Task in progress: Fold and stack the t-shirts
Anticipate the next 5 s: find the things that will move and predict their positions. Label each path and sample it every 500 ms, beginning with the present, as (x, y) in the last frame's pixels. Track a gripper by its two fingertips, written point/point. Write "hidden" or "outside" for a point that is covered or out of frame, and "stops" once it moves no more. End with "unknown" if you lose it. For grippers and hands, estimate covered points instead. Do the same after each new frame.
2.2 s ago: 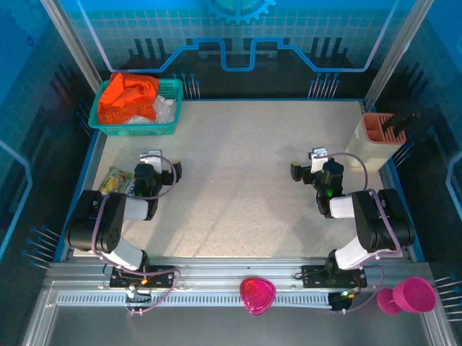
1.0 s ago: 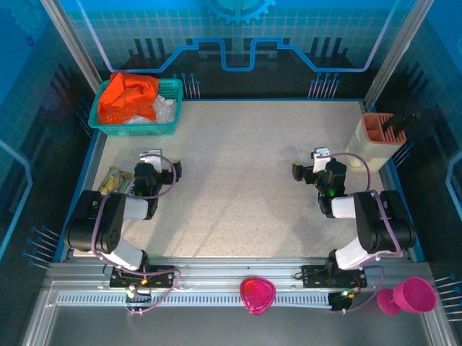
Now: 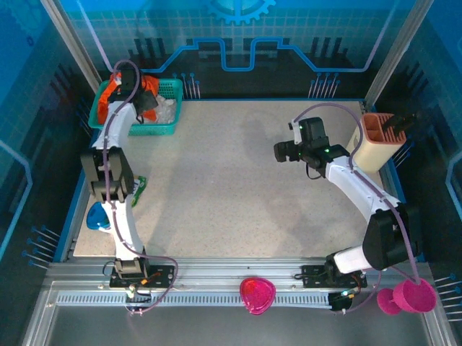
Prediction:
orange t-shirt: (128, 98) (128, 98) (127, 97) (139, 109) (178, 142) (217, 169) (231, 178) (231, 178) (233, 178) (244, 173) (258, 166)
robot's left gripper: (129, 110)/(148, 102) (132, 112)/(149, 105) (139, 109)/(139, 109) (128, 74)/(128, 74) (199, 131)/(199, 131) (252, 177)/(268, 177) (233, 172)/(253, 172) (211, 204)/(230, 203) (218, 205)/(219, 205) (198, 186)/(199, 186) (215, 200)/(235, 200)
robot's right gripper: (280, 149)/(304, 144) (274, 157)/(295, 152) (263, 162)/(278, 156) (267, 160)/(284, 154) (280, 155)/(298, 151) (286, 158)/(306, 156) (281, 187)/(295, 188) (278, 201)/(288, 202) (284, 198)/(285, 199) (293, 162)/(293, 162) (298, 153)/(298, 152)

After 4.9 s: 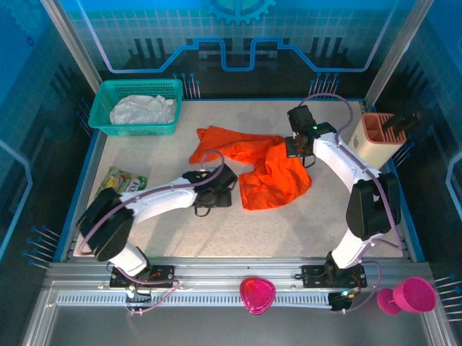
orange t-shirt: (258, 166) (258, 167) (256, 168) (252, 172) (256, 174) (263, 176) (263, 176) (263, 176) (266, 176) (274, 171) (274, 165)
robot's left gripper: (205, 199)/(224, 198) (241, 191)/(256, 191) (245, 192)/(245, 192) (218, 196)/(218, 196) (202, 211)/(202, 211) (221, 209)/(245, 212) (191, 171)/(210, 168) (214, 135)/(227, 134) (223, 138)/(224, 138) (210, 127)/(210, 127) (209, 109)/(226, 109)
robot's right gripper: (298, 150)/(298, 150) (298, 160)/(299, 160) (299, 160)/(299, 160) (313, 137)/(313, 137) (315, 111)/(316, 111) (309, 117)/(316, 117) (307, 138)/(323, 140) (303, 167)/(315, 170) (308, 168)/(309, 168) (330, 152)/(330, 152) (327, 149)/(341, 148)

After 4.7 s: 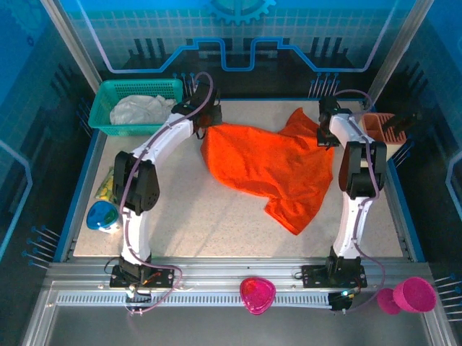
orange t-shirt: (276, 165) (273, 164) (273, 164) (273, 164) (274, 164) (276, 164) (278, 170) (279, 178) (278, 180) (279, 179) (281, 178)
robot's left gripper: (210, 117)/(211, 117) (204, 118)/(226, 118) (181, 152)/(192, 150) (186, 154)/(196, 151) (194, 152)/(194, 152) (206, 120)/(206, 120) (220, 142)/(220, 142) (249, 197)/(251, 198) (225, 187)/(247, 190) (199, 180)/(215, 177) (217, 168)/(218, 168)
robot's right gripper: (332, 144)/(332, 144) (320, 151)/(335, 150) (288, 176)/(301, 174) (280, 192)/(293, 190) (273, 202)/(290, 198) (267, 212)/(277, 209) (273, 205)/(284, 202) (289, 184)/(302, 183) (279, 191)/(292, 191) (257, 215)/(270, 215) (255, 218)/(258, 218)

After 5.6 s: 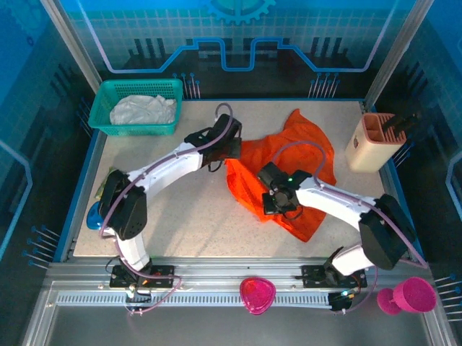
orange t-shirt: (284, 176) (289, 176) (293, 176) (295, 175) (298, 175) (303, 176) (303, 176) (303, 176) (303, 176) (303, 176) (289, 171)
robot's left gripper: (232, 147)/(232, 147) (237, 187)/(257, 197) (216, 193)/(227, 195) (240, 192)/(246, 192) (259, 157)/(260, 157) (289, 198)/(304, 210) (274, 196)/(286, 204) (274, 207)/(283, 210) (275, 208)/(284, 210) (282, 207)/(282, 207) (226, 134)/(226, 134)
robot's right gripper: (272, 209)/(273, 209) (300, 209)/(301, 209) (305, 207)/(306, 207) (295, 204)/(313, 206) (302, 187)/(320, 190) (329, 184)/(348, 190) (329, 182)/(347, 187) (344, 176)/(360, 183) (344, 175)/(359, 181) (344, 175)/(358, 181) (326, 184)/(338, 188)

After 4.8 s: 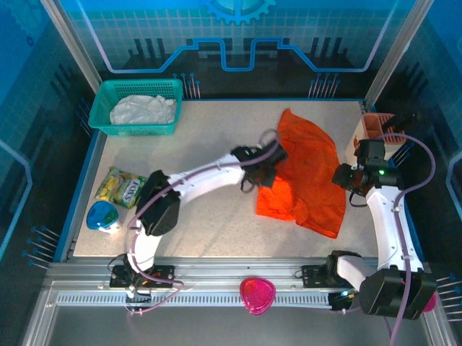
orange t-shirt: (302, 176) (269, 164) (267, 163) (265, 162) (264, 161) (265, 161) (261, 161) (266, 170) (266, 171) (266, 171) (262, 173)
robot's left gripper: (261, 178)/(261, 178) (199, 110)/(199, 110) (190, 105)/(209, 118) (199, 180)/(216, 192) (219, 200)/(236, 211) (219, 204)/(219, 204) (187, 202)/(187, 202) (180, 210)/(203, 218) (198, 179)/(212, 179) (204, 156)/(213, 155) (205, 148)/(214, 147)
robot's right gripper: (338, 177)/(351, 183) (306, 196)/(318, 199) (300, 203)/(312, 206) (314, 184)/(325, 188) (314, 186)/(324, 189) (321, 185)/(321, 186) (327, 185)/(327, 186) (333, 189)/(333, 189) (327, 182)/(341, 185) (295, 211)/(303, 211) (284, 220)/(289, 221)

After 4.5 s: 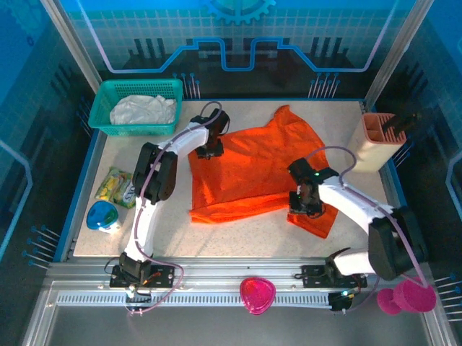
orange t-shirt: (266, 171) (262, 173) (258, 174) (256, 175) (256, 174) (256, 174) (258, 175) stops
robot's left gripper: (204, 156)/(213, 155) (205, 147)/(214, 147) (197, 142)/(207, 141) (196, 141)/(215, 138) (213, 133)/(237, 133) (194, 197)/(216, 196) (183, 209)/(205, 205) (202, 169)/(228, 166) (212, 173)/(235, 174) (209, 178)/(231, 178) (209, 178)/(231, 177)
robot's right gripper: (295, 211)/(302, 212) (284, 221)/(289, 221) (289, 236)/(290, 236) (278, 226)/(293, 226) (297, 160)/(308, 163) (297, 144)/(305, 147) (307, 146)/(314, 150) (306, 121)/(317, 126) (296, 123)/(309, 128) (297, 125)/(304, 127) (302, 121)/(303, 121)

